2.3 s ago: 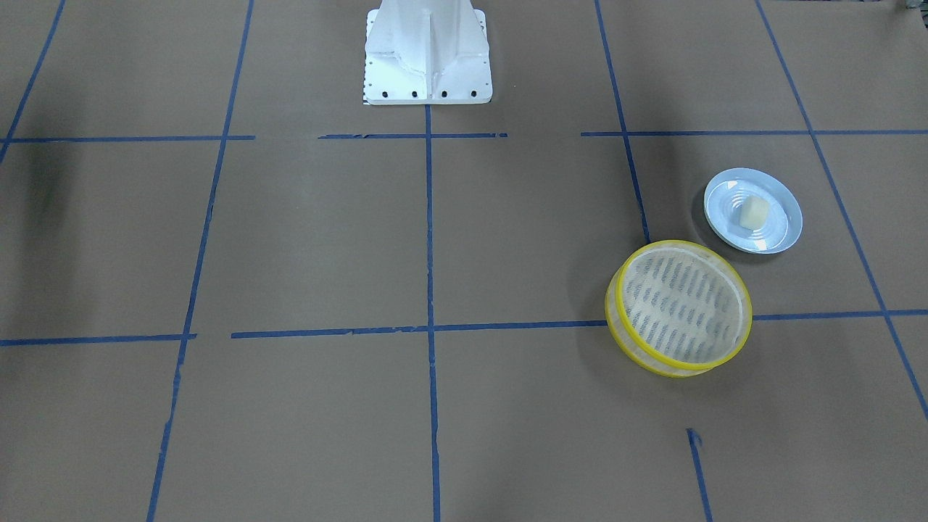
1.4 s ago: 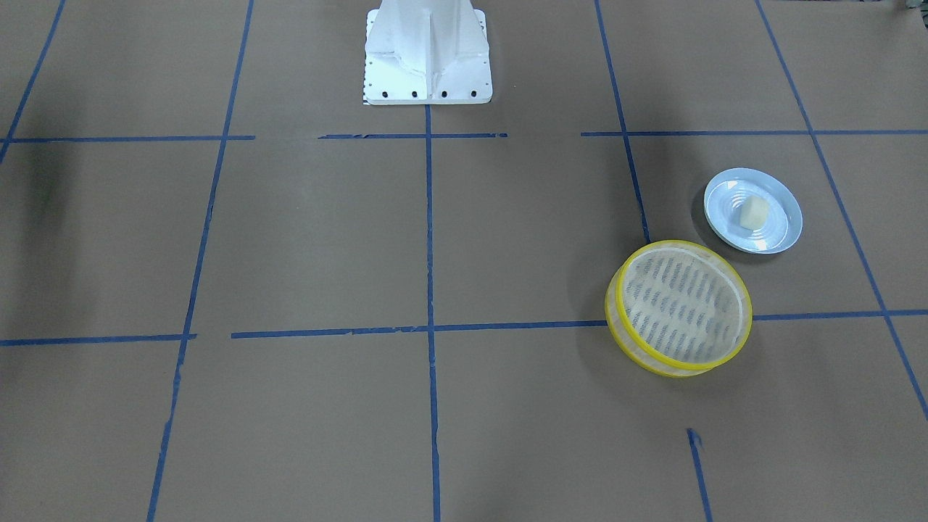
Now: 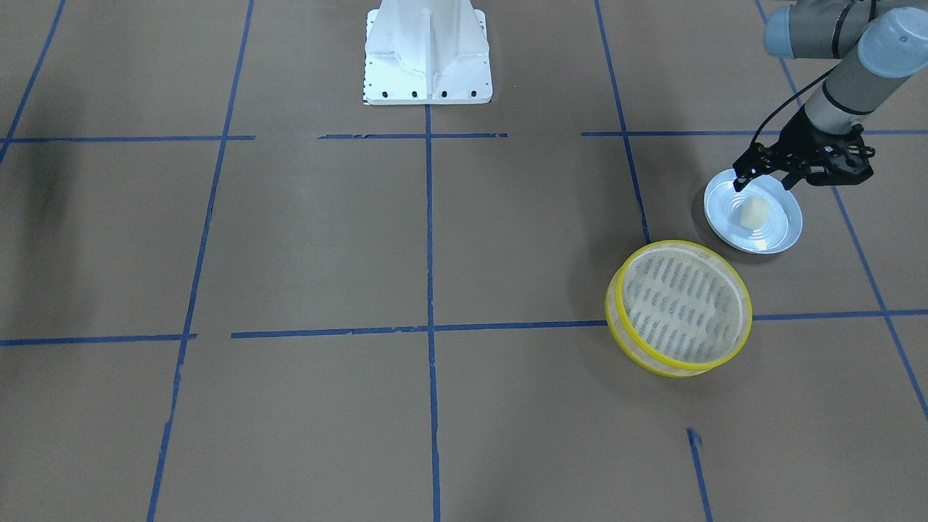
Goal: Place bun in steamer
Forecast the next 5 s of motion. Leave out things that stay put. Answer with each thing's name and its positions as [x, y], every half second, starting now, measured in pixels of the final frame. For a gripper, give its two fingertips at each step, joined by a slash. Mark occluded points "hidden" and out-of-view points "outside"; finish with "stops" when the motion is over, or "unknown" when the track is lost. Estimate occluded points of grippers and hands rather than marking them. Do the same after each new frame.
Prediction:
white bun: [754, 213] [754, 213] [754, 213] [754, 213] [754, 213] [754, 213] [757, 212] [764, 201] [771, 193] [792, 225] [754, 248]
robot's left gripper: [781, 187]/[736, 190] [780, 191]/[735, 195] [782, 204]/[738, 208] [783, 207]/[739, 211] [782, 209]/[738, 212] [778, 211]/[740, 213] [762, 214]/[751, 215] [757, 209]/[754, 209] [770, 195]/[767, 195] [792, 225]/[788, 225] [747, 268]/[742, 268]

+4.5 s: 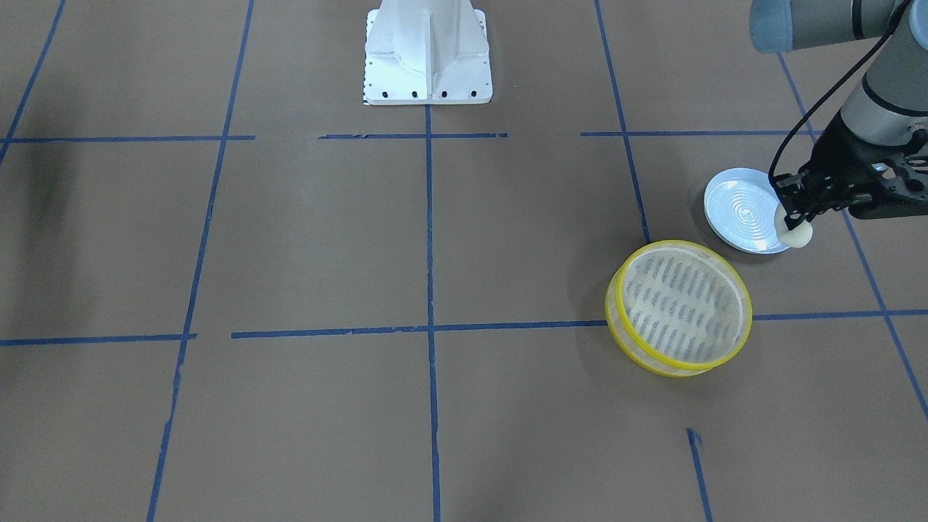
white bun: [793, 226] [753, 249] [713, 272] [687, 288] [677, 296] [669, 298] stops
robot's left gripper: [792, 225]/[788, 226] [744, 269]/[739, 270] [703, 289]/[692, 289] [700, 306]/[688, 306] [685, 300]/[668, 301] [690, 299]/[660, 299] [697, 297]/[654, 297] [750, 281]/[692, 280] [902, 234]/[829, 236] outside outside

